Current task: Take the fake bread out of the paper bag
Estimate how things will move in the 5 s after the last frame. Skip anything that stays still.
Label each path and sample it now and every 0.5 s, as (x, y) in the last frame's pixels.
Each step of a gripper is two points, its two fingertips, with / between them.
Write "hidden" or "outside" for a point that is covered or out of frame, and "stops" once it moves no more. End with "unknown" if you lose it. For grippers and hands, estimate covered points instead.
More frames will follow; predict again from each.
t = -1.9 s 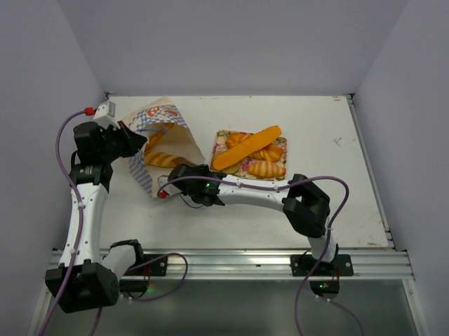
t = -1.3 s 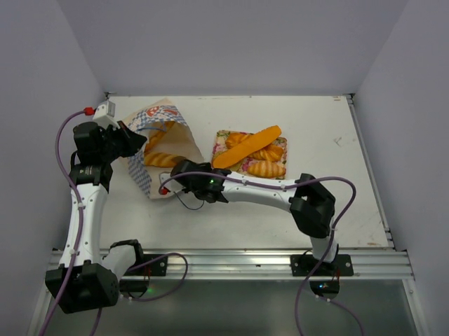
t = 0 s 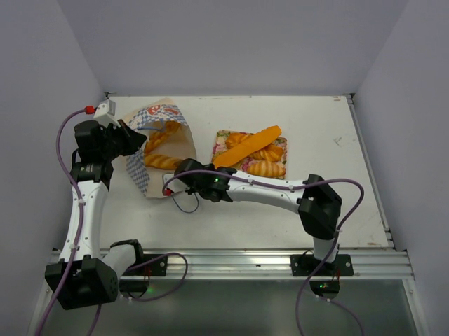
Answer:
robot's right gripper: (207, 173)/(206, 166) (205, 172)/(204, 165) (205, 174)/(204, 165) (203, 174)/(201, 164) (201, 172)/(200, 162) (201, 171)/(200, 160) (201, 173)/(199, 163) (199, 173)/(197, 163) (197, 169)/(195, 159) stops

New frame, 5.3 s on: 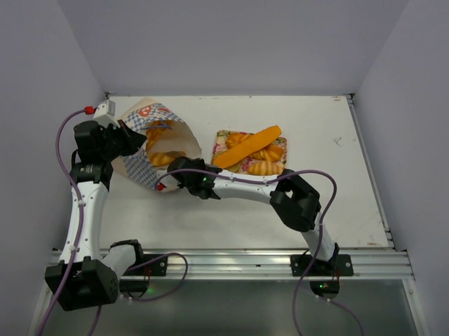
striped baguette loaf: (170, 158) (173, 149) (175, 156) (188, 159) (218, 155) (242, 155) (251, 148) (251, 144) (251, 146) (251, 148) (252, 150)
robot's right gripper: (198, 166)/(197, 159) (200, 157)/(200, 150) (216, 163)/(215, 156) (242, 160)/(242, 152) (279, 160)/(280, 151) (300, 168)/(301, 160) (312, 159)/(314, 152) (304, 162)/(306, 155) (303, 165)/(306, 158) (304, 170)/(307, 163) (304, 173)/(307, 164)

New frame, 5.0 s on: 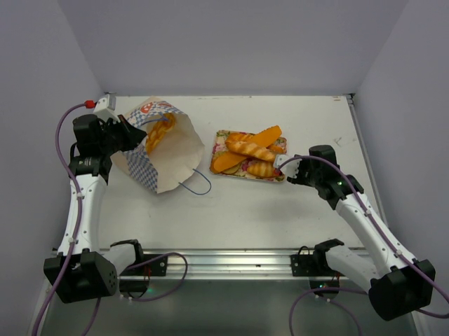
striped baguette loaf: (252, 150) (255, 157) (256, 162) (255, 163) (256, 163) (257, 164) (257, 164) (257, 164) (257, 164) (261, 160) (261, 160)
robot's right gripper: (304, 173)/(307, 164) (304, 176)/(307, 166) (305, 177)/(309, 166) (306, 177)/(310, 166) (310, 176)/(313, 165) (313, 175)/(316, 164) (321, 174)/(325, 163) (321, 154)/(325, 143) (254, 167)/(252, 155) (205, 156)/(201, 146) (194, 142)/(189, 134)

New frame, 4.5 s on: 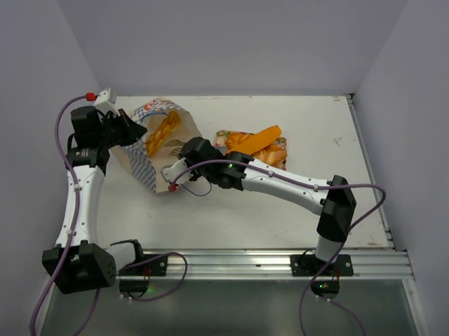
robot's right gripper: (203, 152)/(198, 143) (194, 142)/(189, 134) (199, 137)/(194, 128) (200, 139)/(195, 130) (202, 143)/(197, 133) (200, 140)/(195, 130) (201, 144)/(196, 134) (199, 145)/(194, 135) (196, 139)/(191, 130) (198, 143)/(194, 133) (200, 145)/(196, 135)

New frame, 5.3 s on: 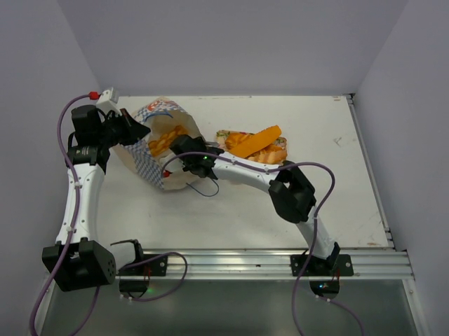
braided bread: (168, 141) (168, 141) (168, 141) (171, 142) (176, 145) (180, 151) stops
robot's left gripper: (149, 129)/(149, 129) (150, 129)/(150, 129) (150, 130)/(150, 130) (151, 132)/(151, 132) (152, 136)/(152, 136) (154, 140)/(154, 140) stops
robot's right gripper: (202, 148)/(198, 138) (204, 146)/(203, 140) (205, 148)/(203, 142) (208, 147)/(207, 142) (217, 155)/(216, 150) (222, 161)/(222, 155) (220, 162)/(219, 152) (215, 163)/(212, 152) (215, 164)/(212, 153) (215, 162)/(213, 152) (213, 159)/(211, 153)

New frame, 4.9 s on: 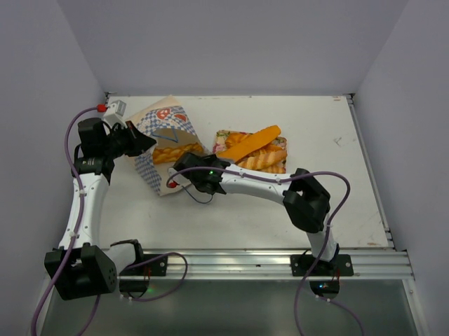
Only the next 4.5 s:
blue checkered paper bag: (166, 144) (165, 144) (162, 142) (160, 139) (158, 139) (156, 137) (156, 135) (156, 134) (161, 132) (162, 133)
braided bread: (179, 153) (177, 153) (177, 152) (178, 153) (178, 152) (202, 134) (243, 124) (258, 146) (258, 141) (256, 146)
robot's left gripper: (155, 140)/(155, 140) (154, 139)/(154, 139) (151, 134)/(151, 134) (147, 126)/(147, 126) (145, 126)/(145, 126) (142, 124)/(142, 124) stops
robot's right gripper: (215, 161)/(213, 154) (209, 160)/(208, 154) (211, 157)/(210, 151) (217, 160)/(216, 154) (227, 158)/(226, 151) (260, 149)/(262, 142) (298, 151)/(301, 144) (306, 170)/(308, 163) (305, 167)/(307, 160) (299, 172)/(301, 165)

